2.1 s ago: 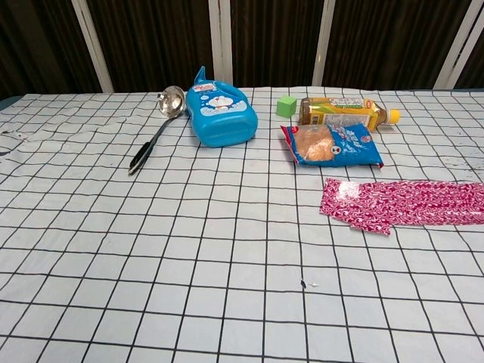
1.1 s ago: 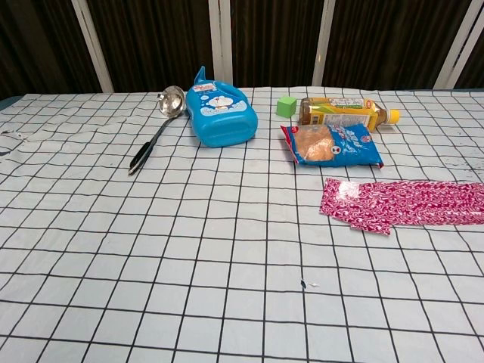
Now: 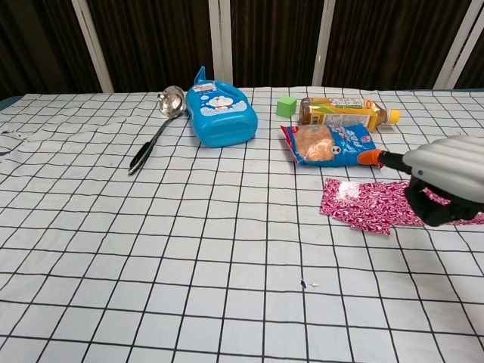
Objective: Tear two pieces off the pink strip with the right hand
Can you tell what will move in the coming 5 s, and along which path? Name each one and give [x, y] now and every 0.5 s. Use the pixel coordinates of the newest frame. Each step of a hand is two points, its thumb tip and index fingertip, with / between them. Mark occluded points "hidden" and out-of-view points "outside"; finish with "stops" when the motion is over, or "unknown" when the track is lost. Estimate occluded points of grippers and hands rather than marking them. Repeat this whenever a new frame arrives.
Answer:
pink patterned card: [339, 198] [339, 198] [339, 198] [337, 197] [332, 198] [328, 200] [327, 200] [317, 202] [296, 206] [280, 212] [280, 213]
right robot hand: [414, 189]/[358, 158] [389, 218]/[342, 189] [386, 225]/[341, 198] [379, 224]/[336, 199] [357, 225]/[318, 200] [352, 221]/[313, 196] [360, 219]/[322, 195] [348, 226]/[310, 200] [326, 231]/[290, 205] [317, 230]/[281, 203] [358, 212]/[319, 186]

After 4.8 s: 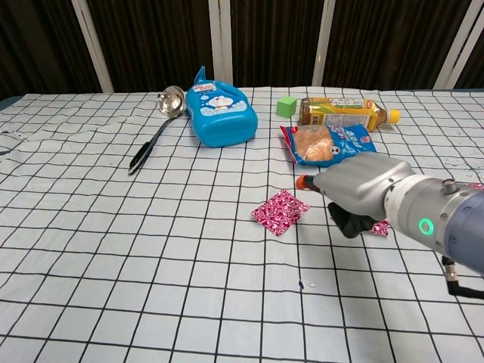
pink patterned card: [353, 206] [353, 206] [353, 206] [351, 209] [341, 222] [336, 245] [336, 250] [335, 250] [334, 268] [337, 283] [338, 286]
right robot hand: [334, 209]/[296, 182] [395, 216]/[352, 191] [397, 222]/[356, 198] [396, 229]/[354, 204] [393, 245]/[347, 219] [388, 268]/[337, 240] [387, 266]/[333, 237] [387, 268]/[336, 239] [385, 280]/[331, 249] [377, 260]/[321, 227] [451, 172]/[406, 123]

